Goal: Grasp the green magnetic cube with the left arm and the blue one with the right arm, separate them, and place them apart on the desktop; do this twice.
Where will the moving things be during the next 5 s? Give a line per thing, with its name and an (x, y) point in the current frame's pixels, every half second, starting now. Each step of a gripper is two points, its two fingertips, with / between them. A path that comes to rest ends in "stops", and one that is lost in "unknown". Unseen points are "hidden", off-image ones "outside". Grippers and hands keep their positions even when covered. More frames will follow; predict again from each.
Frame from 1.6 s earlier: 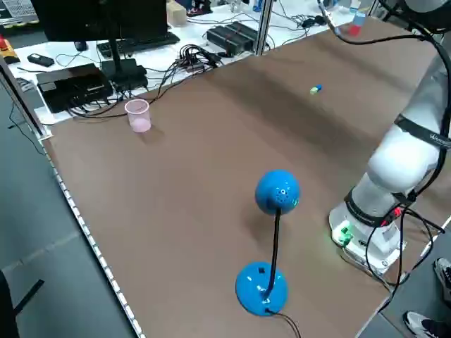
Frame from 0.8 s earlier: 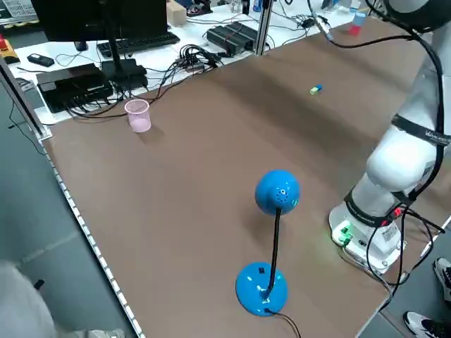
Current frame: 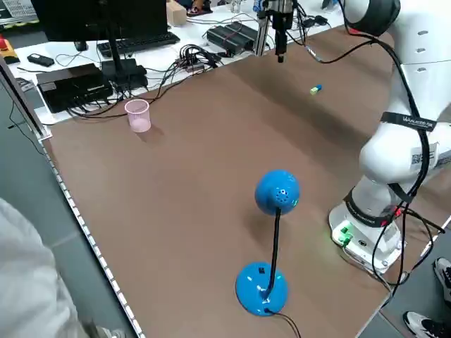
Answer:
left gripper: (279, 56)/(281, 62) (287, 65)/(294, 72) (296, 73)/(307, 81) (301, 80)/(314, 88) (304, 85)/(317, 93) (306, 87)/(316, 93) (308, 90)/(315, 94) (309, 92)/(313, 94) (309, 92)/(313, 94) (303, 89)/(307, 92) (297, 87)/(301, 89)
right gripper: outside outside outside outside (326, 68)/(337, 73) (324, 73)/(335, 79) (322, 79)/(333, 86) (321, 85)/(331, 92) (320, 89)/(326, 95) stops

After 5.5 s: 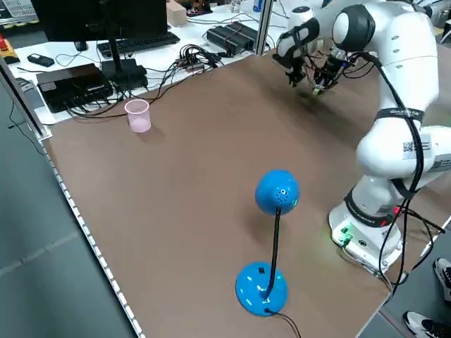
left gripper: (290, 84)/(295, 87) (272, 74)/(277, 76) (269, 69)/(276, 73) (286, 73)/(298, 82) (295, 77)/(306, 86) (304, 82)/(313, 90) (311, 85)/(319, 94) (309, 86)/(318, 94) (310, 88)/(317, 94) (311, 89)/(317, 94) (312, 91)/(317, 94)

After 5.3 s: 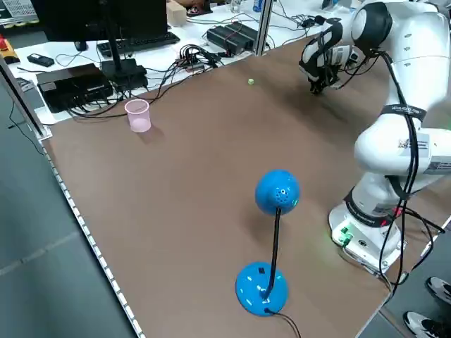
left gripper: (312, 92)/(317, 94) (315, 92)/(320, 95) (318, 92)/(323, 95) (330, 99)/(340, 103) (343, 106)/(357, 111) (330, 96)/(343, 103) (316, 86)/(330, 96) (314, 85)/(326, 94) (314, 86)/(324, 94) stops
right gripper: (317, 86)/(322, 91) (322, 80)/(329, 85) (326, 75)/(337, 79) (336, 67)/(348, 72) (347, 59)/(359, 65) (340, 65)/(352, 70) (333, 71)/(345, 76) (330, 74)/(342, 78) (329, 76)/(341, 80) (328, 78)/(340, 82) (325, 80)/(335, 84)

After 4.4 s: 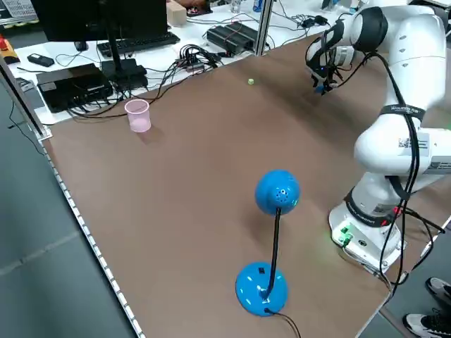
left gripper: (314, 87)/(323, 94) (315, 88)/(322, 93) (315, 88)/(320, 92) (316, 89)/(319, 91) (317, 86)/(321, 88) (317, 82)/(321, 84) (318, 79)/(321, 81) stops
right gripper: (328, 77)/(340, 82) (326, 80)/(336, 84) (323, 82)/(332, 86) (321, 84)/(328, 88) (321, 83)/(326, 87) (322, 80)/(326, 83) (325, 77)/(329, 83) (327, 76)/(331, 83) (326, 77)/(330, 83) (325, 76)/(329, 81) (324, 76)/(328, 79)

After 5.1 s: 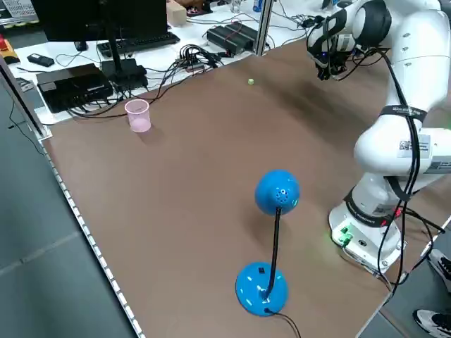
left gripper: (319, 77)/(322, 80) (319, 77)/(322, 80) (319, 77)/(322, 80) (321, 77)/(324, 80) (326, 79)/(330, 82) (341, 85)/(345, 88) (336, 81)/(341, 85) (310, 63)/(314, 67) (284, 45)/(287, 49) (267, 29)/(269, 33) (262, 14)/(264, 19)
right gripper: (324, 76)/(328, 79) (325, 75)/(329, 78) (326, 73)/(330, 76) (344, 75)/(348, 78) (366, 80)/(371, 84) (389, 93)/(394, 96) (397, 87)/(407, 92) (380, 84)/(392, 87) (363, 81)/(376, 82) (349, 81)/(362, 82) (341, 85)/(348, 88)

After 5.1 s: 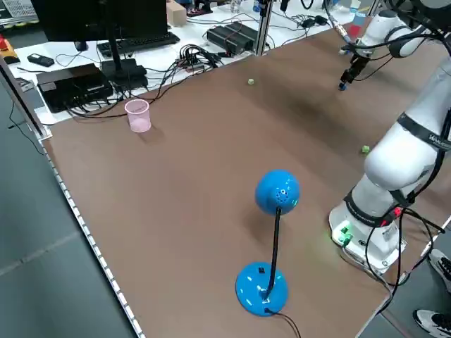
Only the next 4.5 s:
blue magnetic cube: (342, 88) hidden hidden hidden hidden hidden hidden hidden (303, 60) (303, 60)
right gripper: (340, 86)/(345, 89) (340, 88)/(343, 89) (327, 73)/(330, 75) (314, 59)/(317, 61) (307, 51)/(310, 53) (304, 47)/(307, 49) outside outside outside outside

